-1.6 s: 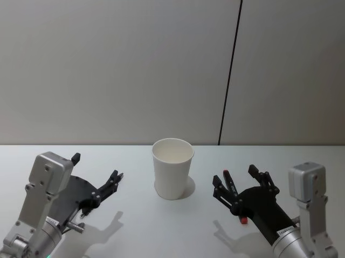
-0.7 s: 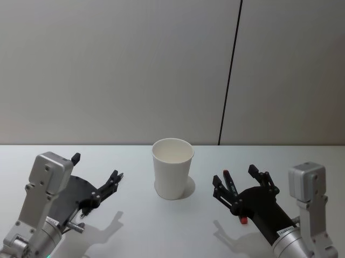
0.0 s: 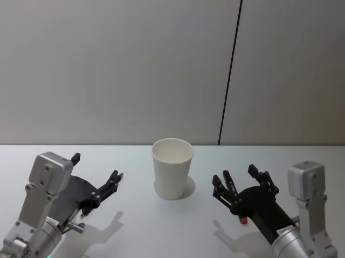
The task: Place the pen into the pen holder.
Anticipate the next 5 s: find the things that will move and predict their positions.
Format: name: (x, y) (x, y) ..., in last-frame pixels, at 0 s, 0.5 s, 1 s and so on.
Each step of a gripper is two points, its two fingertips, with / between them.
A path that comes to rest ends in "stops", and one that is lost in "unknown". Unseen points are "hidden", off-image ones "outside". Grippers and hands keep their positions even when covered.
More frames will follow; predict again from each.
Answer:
robot's right gripper: (216, 177)/(251, 166) (222, 168)/(256, 160) (227, 162)/(261, 158) (217, 163)/(251, 158) (213, 167)/(245, 161) (214, 174)/(247, 168) (216, 181)/(248, 176) (214, 183)/(246, 180) (216, 184)/(240, 181) (219, 184)/(237, 182) (221, 184)/(235, 183)

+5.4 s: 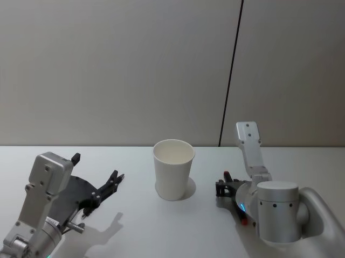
black marker with red ends: (235, 197) (234, 197) (233, 197) (233, 197) (232, 190) (233, 159) (236, 125) (221, 120) (199, 117) (183, 110) (173, 115)
robot's right gripper: (222, 184)/(234, 183) (224, 184)/(233, 184) (225, 184)/(232, 184) (225, 184)/(232, 184) (224, 174)/(231, 173) (226, 141)/(233, 141) (233, 103)/(240, 104) (225, 94)/(233, 95) (188, 100)/(196, 100) (176, 83)/(184, 82) (163, 94)/(171, 93)

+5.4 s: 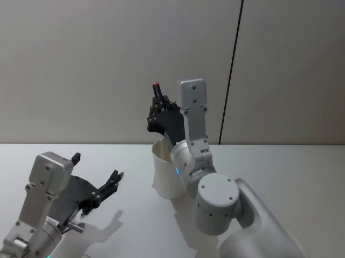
black marker with red ends: (165, 118) (169, 122) (170, 129) (169, 133) (167, 149) (167, 153) stops
robot's right gripper: (156, 98)/(164, 97) (160, 103)/(168, 101) (163, 111)/(170, 109) (161, 115)/(168, 114) (156, 117)/(172, 113) (148, 119)/(179, 112) (155, 110)/(189, 102) (194, 99)/(228, 93) (218, 104)/(252, 97) (221, 111)/(254, 103) (222, 131)/(255, 123)

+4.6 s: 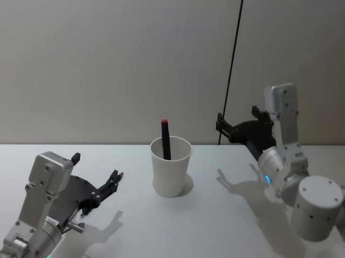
robot's left gripper: (77, 154)/(113, 171) (77, 154)/(113, 171) (77, 154)/(113, 171) (80, 160)/(115, 178) (77, 173)/(111, 191) (73, 176)/(105, 192) (76, 181)/(107, 197) (78, 187)/(107, 202) (78, 189)/(107, 203) (78, 189)/(107, 203) (80, 182)/(110, 195)
robot's right gripper: (221, 114)/(254, 107) (221, 135)/(255, 127) (220, 156)/(254, 146) (217, 175)/(252, 164) stops

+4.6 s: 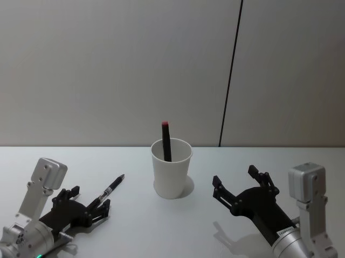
robot's left gripper: (78, 188)/(107, 202) (81, 180)/(111, 193) (85, 179)/(114, 191) (84, 186)/(113, 199) (80, 192)/(109, 205) (77, 193)/(105, 205) (79, 194)/(100, 204) (80, 195)/(99, 203) (82, 196)/(97, 203) (83, 197)/(96, 202) (84, 198)/(94, 202)

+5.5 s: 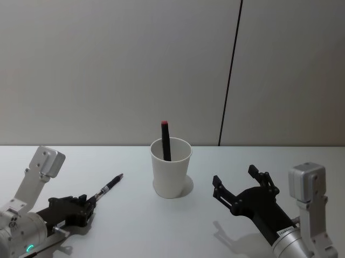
black pen with silver tip: (101, 193) (100, 193) (96, 188) (92, 180) (87, 172) (93, 152) (100, 128) (113, 107) (142, 96) (156, 91) (161, 90)
robot's left gripper: (85, 198)/(93, 202) (86, 199)/(92, 201) (86, 199)/(92, 201) (83, 194)/(89, 197) (74, 181)/(80, 183) (69, 163)/(75, 166) (72, 138)/(79, 141) (97, 115)/(104, 119) (129, 102)/(135, 107) (141, 98)/(147, 104) (144, 97)/(150, 104)
robot's right gripper: (217, 177)/(252, 166) (217, 177)/(252, 166) (217, 177)/(252, 166) (217, 177)/(252, 166) (217, 177)/(252, 166) (217, 177)/(252, 166) (217, 177)/(252, 166) (217, 177)/(252, 166) (209, 178)/(243, 168) (189, 170)/(219, 164) (170, 157)/(196, 155)

